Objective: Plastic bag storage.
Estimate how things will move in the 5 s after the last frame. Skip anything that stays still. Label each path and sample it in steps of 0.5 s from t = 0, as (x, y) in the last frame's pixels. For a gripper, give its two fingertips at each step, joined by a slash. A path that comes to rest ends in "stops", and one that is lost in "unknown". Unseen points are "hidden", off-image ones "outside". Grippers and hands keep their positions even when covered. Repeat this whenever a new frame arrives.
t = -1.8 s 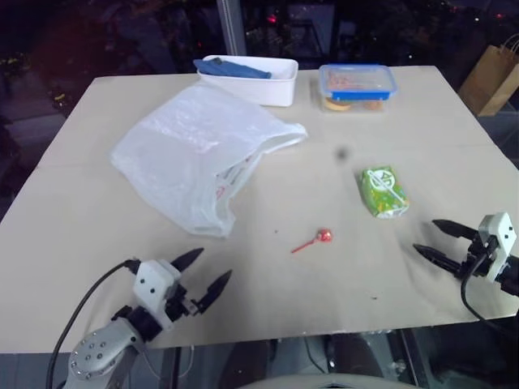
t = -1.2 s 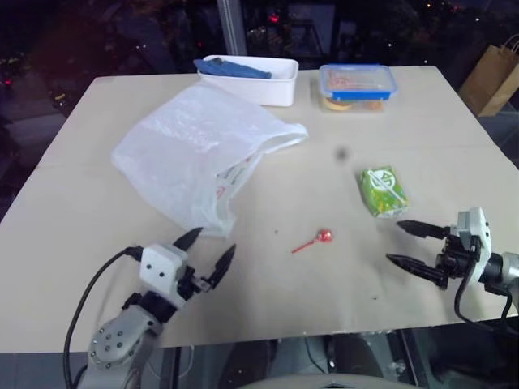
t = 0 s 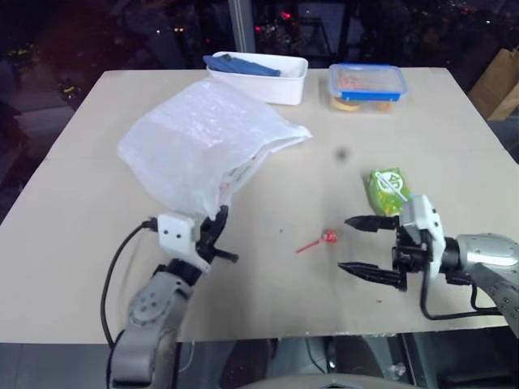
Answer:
white plastic bag: (206, 146) (202, 151) (202, 155) (205, 161) (207, 164) (205, 166) (203, 168) (201, 169) (225, 167) (265, 164) (259, 162)
red lollipop: (321, 240) (318, 240) (306, 225) (283, 185) (275, 175) (279, 177) (265, 176) (251, 176) (261, 180) (282, 187) (279, 184)
green juice box: (391, 194) (387, 193) (385, 192) (382, 190) stops
left gripper: (203, 203)/(225, 206) (210, 207)/(219, 209) (218, 210)/(222, 213) (230, 216)/(234, 219) (237, 217)/(241, 221) (237, 215)/(241, 218) (244, 216)/(248, 219) (250, 217)/(254, 220) (257, 211)/(261, 215) (264, 206)/(268, 209) (270, 207)/(273, 210)
right gripper: (344, 221)/(337, 264) (326, 225)/(321, 256) (310, 215)/(308, 229) (288, 176)/(284, 188) (280, 165)/(277, 177) (284, 167)/(281, 180) (268, 167)/(263, 185) (252, 166)/(245, 191) (285, 181)/(278, 213) (311, 210)/(314, 252) (284, 204)/(293, 248)

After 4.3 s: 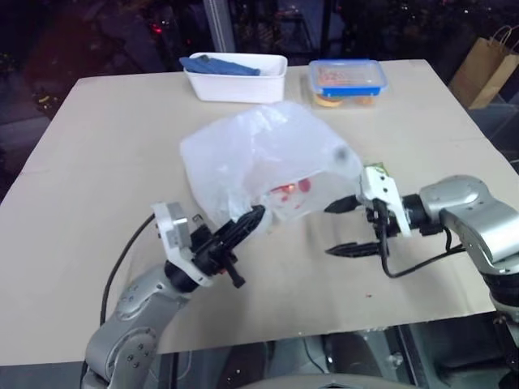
white plastic bag: (268, 165) (261, 162) (259, 161) (266, 161) (274, 161) (267, 154) (267, 154) (267, 155) (266, 160) (264, 167) (262, 173)
red lollipop: (284, 189) (280, 185) (278, 181) (290, 181) (294, 182) (292, 179) (291, 179) (290, 179) hidden hidden hidden
green juice box: (377, 188) (378, 189) (379, 189) (383, 189) (386, 191) (383, 190) (378, 188) (378, 184) (360, 194) (337, 207) (321, 217)
left gripper: (260, 205)/(264, 208) (268, 206)/(272, 210) (268, 207)/(272, 211) (267, 205)/(271, 208) (268, 203)/(272, 205) (254, 176)/(258, 178) (255, 174)/(259, 176) (257, 177)/(261, 179) (260, 193)/(264, 195) (263, 212)/(267, 215) (266, 228)/(270, 231)
right gripper: (324, 211)/(325, 251) (291, 209)/(298, 253) (284, 189)/(295, 233) (305, 193)/(313, 239) (345, 116)/(332, 179) (390, 179)/(365, 202) (392, 187)/(362, 203) (392, 184)/(365, 196) (373, 192)/(351, 207) (348, 202)/(333, 223) (329, 210)/(319, 235)

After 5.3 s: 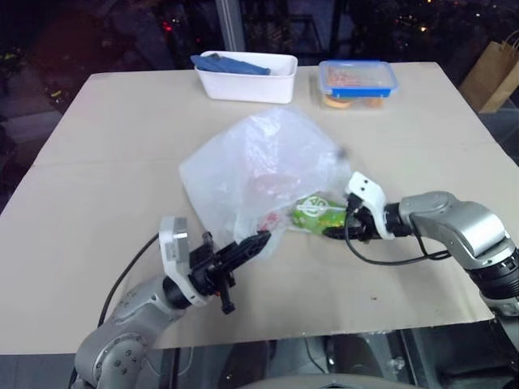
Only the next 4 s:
white plastic bag: (262, 175) (253, 170) (250, 166) (250, 167) (256, 165) (296, 143) (295, 133) (294, 123) (294, 118)
green juice box: (324, 216) (295, 166) (258, 168) (258, 168) (258, 170) hidden hidden hidden hidden
left gripper: (268, 230)/(271, 233) (272, 229)/(276, 232) (272, 219)/(276, 222) (271, 222)/(274, 225) (266, 216)/(269, 219) (245, 143)/(248, 146) (215, 121)/(223, 133) (185, 98)/(199, 120) (169, 96)/(186, 122)
right gripper: (332, 209)/(322, 233) (303, 160)/(292, 180) (315, 162)/(299, 196) (322, 139)/(307, 175) (350, 142)/(338, 162) (398, 89)/(397, 92) (413, 83)/(404, 96) (428, 76)/(412, 99) (438, 53)/(422, 79)

